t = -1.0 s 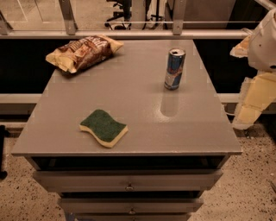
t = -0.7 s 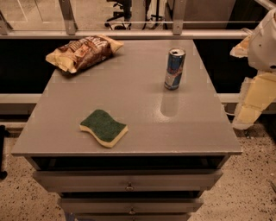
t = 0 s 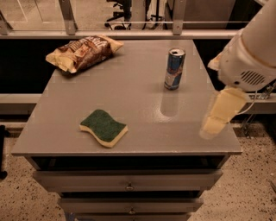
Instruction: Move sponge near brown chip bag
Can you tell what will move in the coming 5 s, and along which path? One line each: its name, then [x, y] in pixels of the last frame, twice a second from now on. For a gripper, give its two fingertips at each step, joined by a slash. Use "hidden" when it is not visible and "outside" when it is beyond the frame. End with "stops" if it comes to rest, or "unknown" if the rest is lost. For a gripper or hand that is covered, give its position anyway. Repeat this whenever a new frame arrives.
green and yellow sponge: [103, 128] [103, 128] [103, 128] [103, 128] [103, 128] [103, 128] [109, 117] [118, 101] [120, 96] [103, 79] [95, 71]
robot gripper with yellow fingers: [207, 135]/[210, 65] [162, 146]/[176, 78] [133, 148]/[152, 80] [120, 152]/[140, 85] [97, 155]/[118, 94] [90, 148]/[111, 99] [95, 132]/[113, 98] [107, 112]/[120, 92] [110, 105]/[122, 91] [94, 86]/[105, 73] [86, 77]/[97, 65]

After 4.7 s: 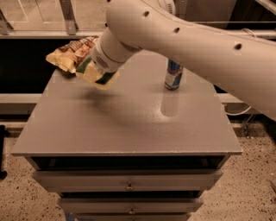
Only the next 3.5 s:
green and yellow sponge: [98, 73] [94, 69] [89, 66] [89, 67] stops
robot gripper with yellow fingers: [88, 80]/[100, 68] [85, 76]/[95, 64] [81, 71]/[91, 60] [80, 74]/[92, 59] [79, 81]/[95, 54] [85, 83]/[104, 56] [92, 86]/[114, 59] [96, 88]/[120, 60]

